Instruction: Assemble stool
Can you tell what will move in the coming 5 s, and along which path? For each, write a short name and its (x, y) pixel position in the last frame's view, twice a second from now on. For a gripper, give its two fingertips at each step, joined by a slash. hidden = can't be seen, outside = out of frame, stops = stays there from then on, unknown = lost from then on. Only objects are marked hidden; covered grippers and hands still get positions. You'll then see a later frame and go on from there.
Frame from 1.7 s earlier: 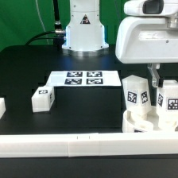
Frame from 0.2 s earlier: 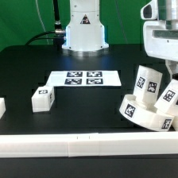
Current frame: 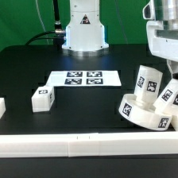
round white stool seat: (145, 113) (144, 114) (143, 116) stops
white stool leg: (148, 86) (144, 88) (141, 89) (139, 90) stops
white stool leg: (170, 99) (168, 100) (165, 100) (164, 100) stops
gripper: outside outside (176, 75)/outside (166, 73)/outside (165, 75)/outside (161, 78)/outside (163, 84)/(176, 74) (165, 88)/(168, 77) (166, 93)/(164, 81) (164, 91)/(164, 84) (160, 90)/(167, 85)

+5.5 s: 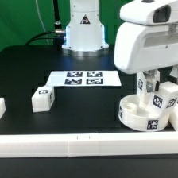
gripper: (157, 89)/(170, 86) (148, 90)/(175, 85) (129, 79)/(159, 74) (110, 81)/(141, 76) (84, 84)/(116, 80) (47, 94)/(80, 92) (38, 95)/(70, 94) (27, 102)/(58, 101) (26, 99)/(57, 98) (32, 99)/(61, 97) (28, 99)/(57, 98)

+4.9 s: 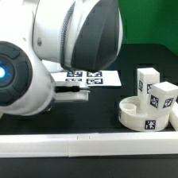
white stool leg: (43, 98) hidden (73, 81) (74, 83) (80, 84) (90, 84) (101, 81) (111, 78) (117, 78) (117, 77) (114, 78)
gripper: (27, 99)/(56, 98) (37, 100)/(52, 99) (55, 88)/(71, 88) (62, 82)/(78, 82) (78, 76)/(96, 76) (83, 76)/(101, 76) (96, 76)/(114, 76) (101, 70)/(120, 68) (101, 70)/(119, 68) (110, 69)/(127, 67) (108, 69)/(125, 67)

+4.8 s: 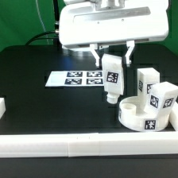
round white stool seat: (144, 114) (144, 114) (144, 114) (142, 114) (141, 115) (141, 115) (139, 115) (139, 114) (137, 114) (134, 115) (133, 116)
white stool leg: (148, 88) (148, 88) (148, 88) (146, 88) (145, 88) (144, 88) (142, 88) (142, 87) (141, 87) (138, 88) (136, 89)
white stool leg: (161, 101) (161, 101) (161, 101) (160, 102) (159, 102) (158, 102) (156, 102) (155, 101) (153, 101) (151, 102) (149, 103)
white stool leg: (113, 77) (116, 79) (130, 81) (130, 82) (127, 83) (126, 83) (120, 84) (120, 87) (120, 89) (115, 91) (112, 92)
gripper: (104, 67)/(122, 66) (107, 70)/(125, 68) (121, 72)/(138, 70) (121, 73)/(138, 71) (119, 74)/(136, 72) (116, 74)/(133, 73) (112, 74)/(129, 73) (117, 75)/(134, 73) (111, 80)/(128, 79) (105, 83)/(125, 80) (96, 81)/(129, 78)

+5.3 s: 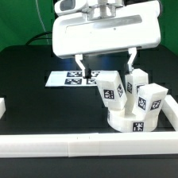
round white stool seat: (133, 116) (133, 116) (133, 116) (133, 116) (133, 116) (133, 116) (133, 116) (132, 116) (132, 117) (132, 117) (138, 119)
white stool leg: (136, 89) (136, 89) (136, 89) (136, 89) (136, 89) (136, 89) (136, 89) (136, 89) (135, 89) (135, 89) (146, 92)
white stool leg: (149, 103) (149, 103) (149, 103) (149, 103) (149, 103) (149, 103) (149, 103) (149, 103) (148, 103) (148, 104) (148, 107)
white stool leg: (112, 92) (112, 92) (112, 92) (112, 92) (112, 92) (112, 92) (112, 92) (112, 92) (112, 91) (113, 90) (120, 90)
gripper: (90, 77)/(124, 74) (90, 77)/(125, 74) (95, 81)/(129, 76) (96, 82)/(130, 75) (89, 87)/(121, 76) (89, 89)/(116, 76) (97, 90)/(116, 76) (107, 89)/(124, 76) (111, 86)/(120, 79) (109, 86)/(122, 80) (113, 85)/(130, 81)

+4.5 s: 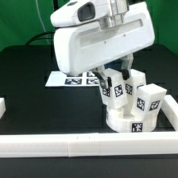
round white stool seat: (132, 117) (138, 119) (145, 121) (149, 122) (150, 123) stops
white stool leg: (135, 89) (146, 92) (158, 95) (166, 99) (169, 105) (169, 108) stops
white stool leg: (148, 104) (148, 107) (148, 110) (145, 112) (137, 110) (133, 109) stops
white stool leg: (113, 90) (120, 90) (126, 91) (134, 91) (145, 90) (151, 90) stops
gripper: (109, 86)/(122, 80) (113, 85)/(130, 81) (117, 85)/(135, 82) (129, 82)/(143, 83) (137, 81)/(143, 84) (143, 80)/(145, 85) (144, 73)/(151, 80) (144, 69)/(160, 73) (145, 71)/(176, 68) (140, 75)/(176, 67) (137, 78)/(169, 67)

